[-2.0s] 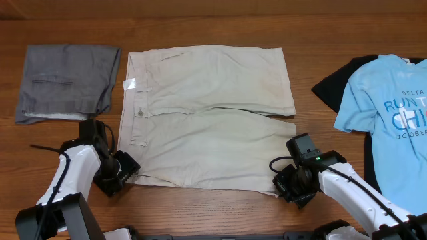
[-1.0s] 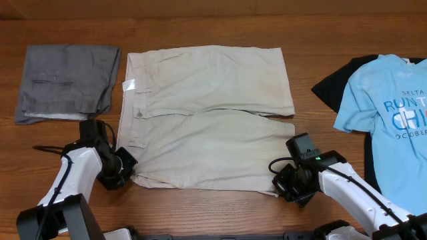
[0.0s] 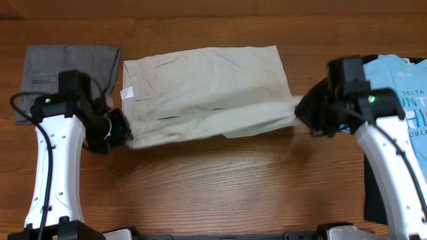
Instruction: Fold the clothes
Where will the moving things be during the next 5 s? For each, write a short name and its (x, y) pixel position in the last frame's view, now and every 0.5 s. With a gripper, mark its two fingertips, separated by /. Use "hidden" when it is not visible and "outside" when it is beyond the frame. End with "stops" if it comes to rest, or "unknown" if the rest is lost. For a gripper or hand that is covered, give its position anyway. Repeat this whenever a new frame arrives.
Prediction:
beige shorts: (208, 95) (214, 83) (208, 81) (204, 79) (200, 77) (200, 77) (200, 78) (204, 79) (207, 80) (209, 81) (217, 84)
robot's left gripper: (129, 137)/(130, 136) (127, 93)/(128, 92) (132, 84)/(133, 84) (128, 76)/(140, 68) (134, 54)/(149, 46) (178, 66)/(179, 66) (172, 68)/(175, 68) (157, 56)/(157, 56) (155, 79)/(155, 79) (158, 100)/(158, 100) (164, 104)/(164, 104)
robot's right gripper: (299, 113)/(299, 113) (294, 74)/(294, 74) (286, 65)/(286, 65) (276, 63)/(280, 66) (265, 59)/(281, 65) (245, 84)/(245, 84) (256, 114)/(256, 114) (283, 121)/(283, 121) (258, 91)/(258, 91) (241, 106)/(241, 106) (268, 118)/(268, 118)

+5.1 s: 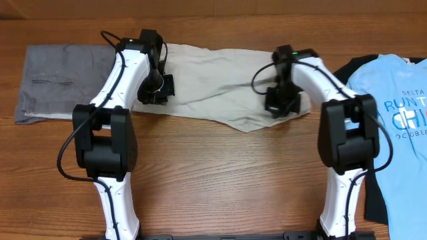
beige shorts: (220, 85) (248, 89) stops
robot's left gripper: (165, 103)/(166, 103) (147, 87)/(156, 85) (162, 96)/(170, 94) (162, 61)/(176, 59) (172, 69)/(173, 69) (156, 68)/(159, 67) (152, 56)/(161, 53) (189, 73)/(196, 71) (204, 91)/(210, 90) (202, 94)/(206, 94) (203, 94)/(206, 94)
robot's right gripper: (276, 117)/(276, 117) (303, 115)/(303, 115) (302, 115)/(302, 115) (302, 115)/(302, 115) (302, 115)/(302, 115) (302, 115)/(302, 115) (302, 115)/(302, 115) (293, 73)/(294, 73) (249, 74)/(249, 74) (244, 61)/(244, 61) (242, 59)/(247, 60)

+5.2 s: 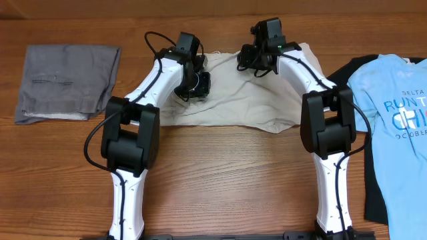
beige shorts: (248, 89) (248, 89) (248, 89) (247, 91) (246, 91) (246, 91) (246, 91) (247, 92) (246, 92) (230, 89) (225, 88)
robot's left gripper: (202, 93)/(206, 93) (198, 58)/(201, 58) (202, 62)/(203, 62) (173, 52)/(176, 52) (132, 77)/(155, 71) (156, 113)/(177, 105) (158, 118)/(179, 110) (171, 116)/(172, 115) (165, 112)/(166, 112) (156, 80)/(157, 79) (154, 76)/(156, 76)
robot's right gripper: (240, 58)/(249, 60) (278, 58)/(287, 61) (308, 97)/(315, 100) (309, 101)/(316, 104) (308, 100)/(321, 106) (306, 98)/(319, 104) (305, 97)/(318, 103) (306, 97)/(318, 103) (296, 79)/(296, 79) (240, 103)/(240, 103) (217, 114)/(218, 115)

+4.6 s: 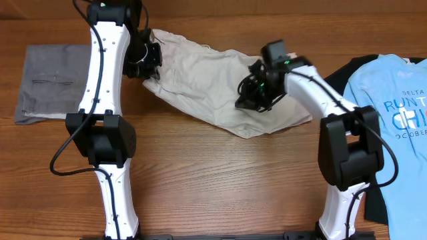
beige shorts: (225, 88) (225, 88) (224, 87) (225, 87) (225, 87) (225, 87) (224, 87) (224, 87) (224, 87) (200, 80) (199, 81)
robot's left gripper: (155, 78)/(156, 78) (154, 76)/(156, 76) (154, 76)/(156, 76) (157, 76)/(158, 76) (160, 76)/(161, 76) (159, 76)/(161, 76) (158, 76)/(159, 76) (158, 76)/(159, 76) (158, 77)/(159, 76) (133, 63)/(134, 63) (142, 60)/(143, 60)
robot's right gripper: (234, 106)/(234, 106) (218, 116)/(218, 116) (213, 118)/(213, 118) (215, 87)/(215, 87) (207, 94)/(207, 94) (213, 68)/(213, 68) (205, 69)/(205, 69) (207, 55)/(207, 55) (198, 66)/(200, 66) (262, 63)/(262, 63) (265, 101)/(265, 101)

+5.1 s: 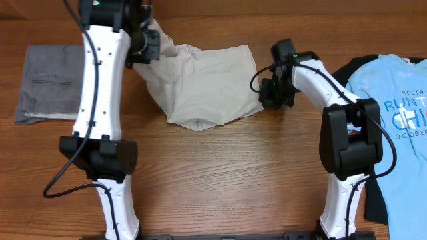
beige shorts: (200, 81) (209, 84) (213, 85) (213, 85) (215, 85) (217, 85) (218, 85) (219, 85) stops
robot's left gripper: (149, 59)/(150, 59) (174, 55)/(175, 55) (186, 56)/(187, 56) (186, 56)/(188, 56) (198, 58)/(199, 58) (225, 74)/(226, 74) (234, 78)/(235, 78) (237, 83)/(253, 84) (224, 67)/(229, 66) (217, 50)/(217, 50) (209, 64)/(210, 64)
robot's right gripper: (265, 105)/(265, 105) (270, 110)/(270, 111) (263, 88)/(263, 88) (262, 112)/(262, 112) (261, 113)/(261, 113) (261, 113)/(261, 113) (261, 113)/(261, 113) (262, 114)/(262, 114) (274, 90)/(274, 90) (257, 90)/(257, 90) (255, 104)/(255, 104)

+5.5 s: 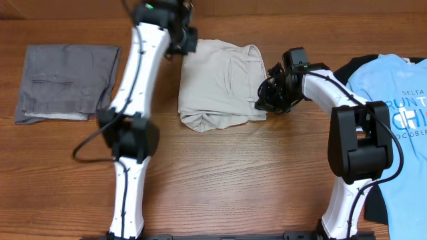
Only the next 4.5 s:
robot's left gripper: (186, 48)/(187, 48) (191, 38)/(192, 38) (193, 51)/(193, 51) (193, 52)/(193, 52) (193, 54)/(193, 54) (192, 53)/(192, 53) (188, 35)/(188, 35) (218, 93)/(218, 93) (212, 122)/(212, 122) (186, 113)/(186, 113)
robot's right gripper: (257, 108)/(257, 108) (241, 106)/(241, 106) (203, 111)/(203, 111) (201, 97)/(201, 97) (201, 113)/(201, 113) (195, 121)/(195, 121) (246, 81)/(267, 92) (315, 71)/(340, 95) stops

